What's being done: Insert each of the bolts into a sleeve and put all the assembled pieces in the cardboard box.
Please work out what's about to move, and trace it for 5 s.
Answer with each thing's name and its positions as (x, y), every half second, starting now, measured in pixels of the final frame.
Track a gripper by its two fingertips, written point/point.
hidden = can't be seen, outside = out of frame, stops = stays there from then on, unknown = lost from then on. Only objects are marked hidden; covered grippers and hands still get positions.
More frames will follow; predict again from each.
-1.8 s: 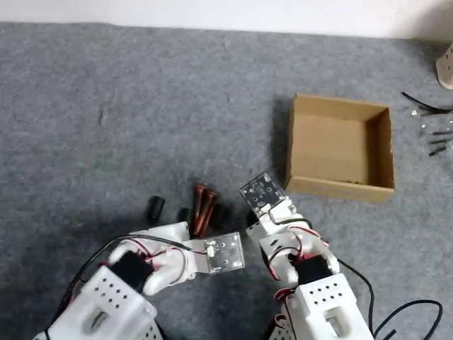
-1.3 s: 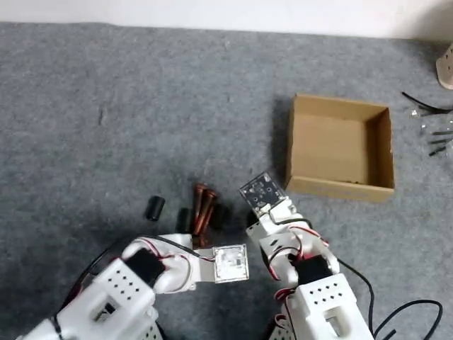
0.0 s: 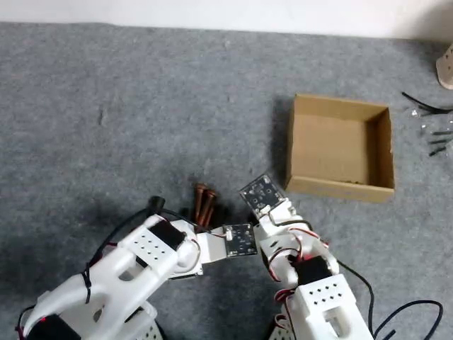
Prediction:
left gripper: (183, 237)/(183, 259) (182, 237)/(183, 255) (181, 237)/(183, 252) (180, 238)/(182, 250) (176, 230)/(180, 242) (175, 228)/(181, 241) (175, 226)/(182, 242) (175, 224)/(182, 240) (175, 225)/(181, 236) (177, 226)/(182, 234) (174, 210)/(180, 216)

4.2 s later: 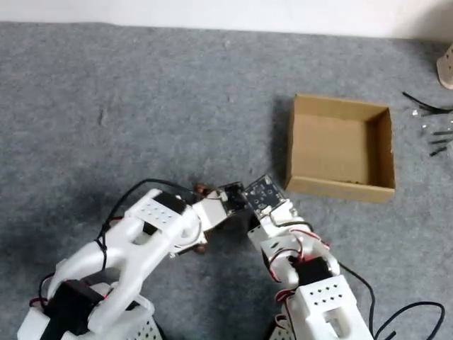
copper bolt: hidden hidden hidden (154, 181) (153, 178) (153, 178) (153, 181) (154, 186) (155, 190) (154, 191) (124, 157)
black sleeve: hidden hidden hidden hidden (256, 185) (256, 185) hidden hidden (252, 186) (247, 183) (241, 186)
left gripper: (175, 226)/(180, 234) (177, 222)/(182, 229) (170, 201)/(178, 207) (149, 175)/(159, 178) (148, 171)/(159, 175) (148, 171)/(159, 175) (148, 175)/(159, 179) (149, 181)/(159, 184) (149, 187)/(159, 190) (149, 188)/(159, 191) (120, 154)/(130, 149)
right gripper: (253, 217)/(262, 212) (253, 217)/(262, 212) (253, 217)/(262, 211) (250, 207)/(261, 201) (247, 181)/(258, 175) (247, 186)/(258, 180) (250, 208)/(260, 202) (248, 204)/(259, 199) (243, 185)/(254, 179) (237, 179)/(249, 173) (230, 183)/(242, 176)

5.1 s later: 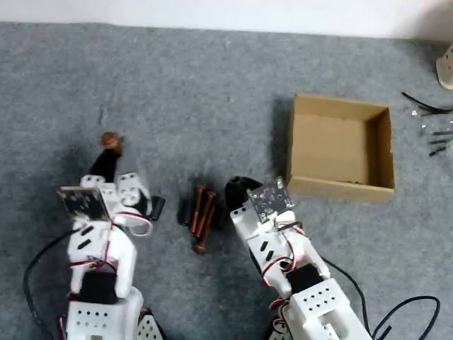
copper bolt: (116, 148) (161, 150) (175, 158) (179, 162) (188, 167) (194, 171) (193, 169) (193, 168) (188, 161) (185, 156) (163, 152)
black sleeve: (240, 187) (235, 187) (224, 188) (219, 191) (221, 190) (221, 190) (221, 191) (219, 186) (219, 193) stops
left gripper: (113, 145)/(123, 139) (162, 137)/(171, 135) (178, 145)/(187, 145) (183, 149)/(191, 149) (191, 156)/(199, 155) (198, 161)/(206, 161) (197, 159)/(205, 159) (196, 155)/(203, 157) (195, 152)/(202, 152) (192, 144)/(199, 145) (166, 140)/(174, 140)
right gripper: (229, 184)/(241, 177) (223, 184)/(235, 176) (212, 184)/(223, 176) (209, 187)/(219, 178) (210, 186)/(220, 178) (211, 186)/(221, 177) (210, 186)/(220, 178) (208, 183)/(217, 173) (207, 189)/(217, 180) stops

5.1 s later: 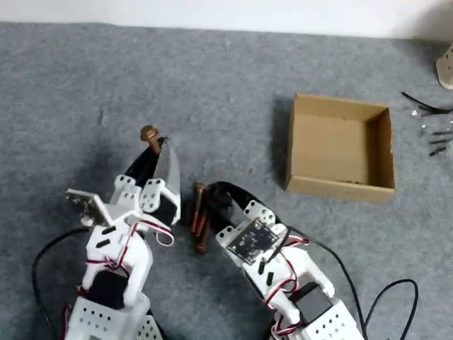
copper bolt: (158, 151) (142, 149) (138, 156) (139, 159) (137, 160) (135, 163) (133, 166) (137, 159) (148, 150) (188, 144) (199, 153)
black sleeve: (219, 195) (230, 190) (235, 187) (236, 186) stops
left gripper: (160, 140)/(168, 139) (140, 146)/(150, 143) (133, 154)/(143, 151) (132, 155)/(143, 152) (130, 154)/(141, 151) (128, 155)/(138, 152) (125, 156)/(134, 152) (129, 152)/(139, 147) (142, 146)/(152, 141) (181, 140)/(193, 138) (192, 148)/(203, 147)
right gripper: (208, 192)/(218, 183) (217, 187)/(228, 177) (222, 184)/(234, 174) (223, 183)/(236, 174) stops

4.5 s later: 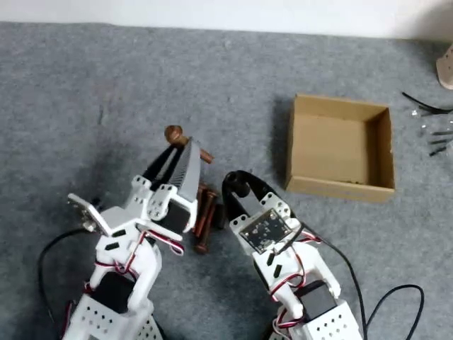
copper bolt: (188, 144) (199, 153) (210, 162) (207, 161) (213, 167) (221, 174) (240, 191) (264, 177) (283, 170) (294, 171) (298, 172)
black sleeve: (238, 184) (238, 185) (239, 185) (235, 188) (234, 189) (234, 189) (237, 188) (262, 175) (283, 168) (294, 169) (298, 170)
left gripper: (181, 140)/(193, 138) (192, 148)/(203, 147) (203, 157)/(214, 155) (200, 155)/(210, 154) (205, 159)/(215, 158) (212, 166)/(222, 165) (214, 172)/(258, 183) (188, 161)/(236, 169) (171, 153)/(213, 159) (165, 151)/(180, 153) (162, 150)/(166, 150)
right gripper: (224, 181)/(238, 171) (225, 182)/(238, 172) (225, 182)/(239, 172) (222, 185)/(234, 175) (221, 186)/(233, 176) (221, 186)/(233, 176) (224, 185)/(237, 174) (250, 169)/(266, 162) (271, 160)/(289, 155) (283, 160)/(301, 156) (286, 163)/(304, 160)

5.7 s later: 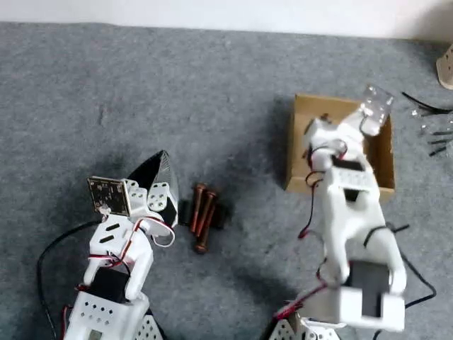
copper bolt: (317, 133) (311, 145) (308, 150) (303, 151) (303, 149) (301, 147) (299, 146) stops
left gripper: (161, 151)/(166, 152) (158, 150)/(162, 151) (155, 149)/(159, 150) (151, 151)/(155, 151) (150, 151)/(154, 152) (150, 151)/(154, 152) (150, 151)/(154, 152) (149, 151)/(153, 152) (148, 151)/(152, 151) (145, 150)/(149, 151) (142, 149)/(146, 150)
right gripper: (309, 128)/(324, 135) (306, 139)/(320, 146) (304, 144)/(318, 151) (300, 145)/(326, 152) (291, 147)/(322, 149) (268, 164)/(294, 162) (255, 170)/(278, 167) (244, 179)/(265, 170) (233, 199)/(255, 190) (223, 207)/(244, 198) (212, 215)/(234, 206)

